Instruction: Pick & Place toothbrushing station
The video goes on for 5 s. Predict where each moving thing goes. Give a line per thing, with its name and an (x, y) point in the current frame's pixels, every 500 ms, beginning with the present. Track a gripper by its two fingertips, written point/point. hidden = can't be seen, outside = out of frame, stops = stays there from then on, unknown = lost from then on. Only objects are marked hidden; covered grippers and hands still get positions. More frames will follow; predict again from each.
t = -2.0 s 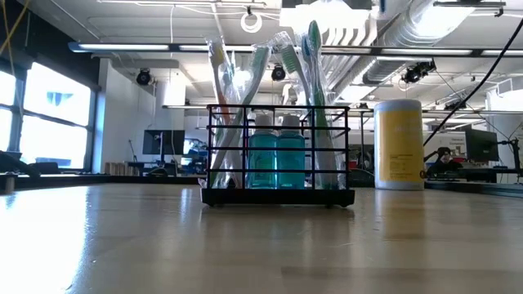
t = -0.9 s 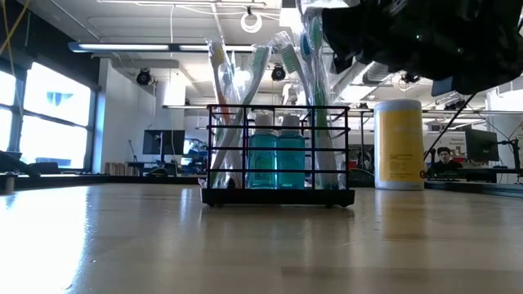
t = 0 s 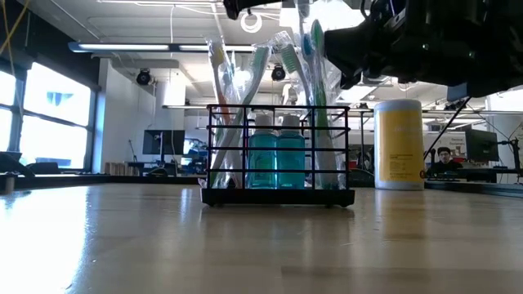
wrapped pale toothbrush: (315, 82) (316, 99) (318, 109) stops
robot's left gripper: outside (304, 7)/outside (309, 14)/outside (306, 20)/(310, 4) (304, 24)/(308, 8) (303, 28)/(307, 12) (303, 28)/(306, 12) (303, 28)/(306, 12) (281, 29)/(281, 10) outside outside
robot's right gripper: (309, 35)/(309, 35) (310, 54)/(310, 54) (309, 76)/(309, 76) (317, 76)/(317, 78) (325, 66)/(320, 76) (331, 59)/(328, 66) (334, 54)/(330, 58) (352, 18)/(343, 19) (355, 14)/(360, 16) (346, 43)/(356, 42) outside

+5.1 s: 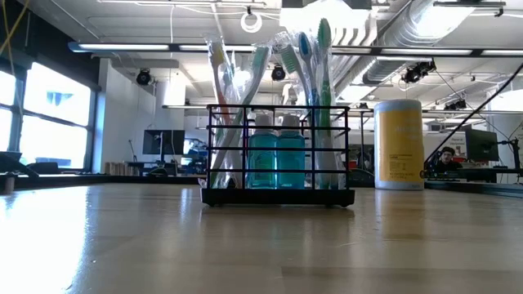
wrapped green and white toothbrush: hidden hidden hidden hidden hidden hidden hidden hidden (355, 167) (366, 105) (388, 55)
robot's left gripper: outside outside outside outside outside outside outside outside (192, 16)/outside (195, 19)/outside (214, 0)/outside
robot's right gripper: outside (306, 2)/(318, 4) (298, 90)/(307, 96) (289, 156)/(299, 159) (292, 171)/(302, 173) (292, 173)/(302, 174) (302, 186)/(311, 186) (323, 192)/(324, 192) (355, 181)/(356, 180) (359, 109)/(360, 108) (381, 39)/(382, 39)

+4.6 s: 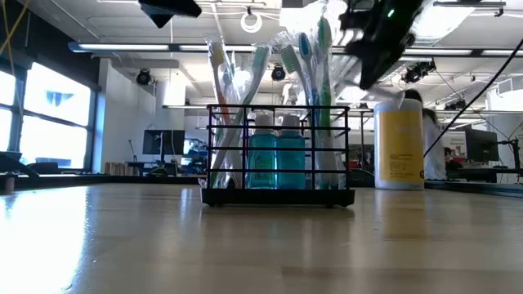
wrapped green and white toothbrush: (369, 89) (392, 46) (415, 3) (405, 3) (395, 3) (387, 2) hidden hidden hidden hidden (359, 3)
robot's left gripper: (198, 15)/outside (216, 9)/outside outside outside outside outside outside outside outside outside outside
robot's right gripper: (364, 91)/(365, 91) (387, 33)/(387, 32) outside outside outside outside outside outside outside outside outside

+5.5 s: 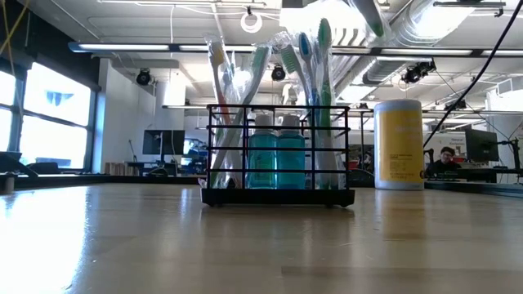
wrapped green and white toothbrush: (363, 3) (368, 3) (369, 1) (277, 3) (248, 28) (234, 58) (221, 89) (219, 104) (220, 109) (223, 105) (225, 102)
robot's left gripper: outside outside outside outside outside (233, 20)/(234, 20) (235, 48)/(235, 48) (235, 54)/(235, 53) (246, 77)/(247, 75) (248, 75)/(249, 72) (255, 59)/(257, 53)
robot's right gripper: outside outside outside outside outside (434, 1)/(390, 20) outside/(396, 27) outside/(411, 28) (420, 23)/(382, 48) (416, 27)/(380, 50) (420, 36)/(383, 57)

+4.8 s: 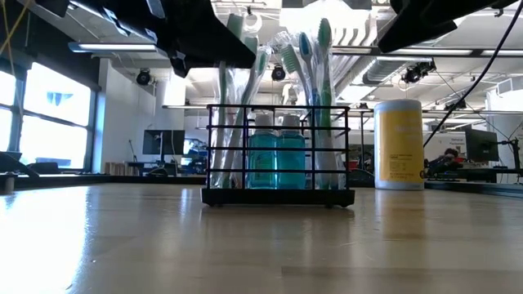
robot's left gripper: (254, 63)/(254, 61) (254, 62)/(258, 53) (260, 51)/(263, 42) (259, 37)/(261, 26) (244, 21)/(242, 9) (240, 16)/(236, 4) (236, 1)/outside outside (136, 8)/(136, 8) (111, 44)/(111, 44) (111, 68)/(111, 68)
robot's right gripper: (416, 27)/(380, 51) (424, 48)/(389, 66) (440, 44)/(397, 67) (456, 41)/(405, 68) (449, 52)/(399, 69) (432, 63)/(407, 71) (422, 62)/(422, 62) outside outside (449, 19)/(448, 19) (435, 52)/(435, 52)

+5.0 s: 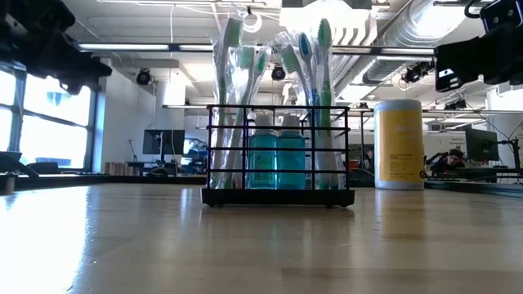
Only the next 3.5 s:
robot's left gripper: (111, 68)/(111, 68) (111, 80)/(111, 80) stops
robot's right gripper: (435, 52)/(435, 52) (434, 55)/(433, 55) (426, 64)/(425, 64) stops

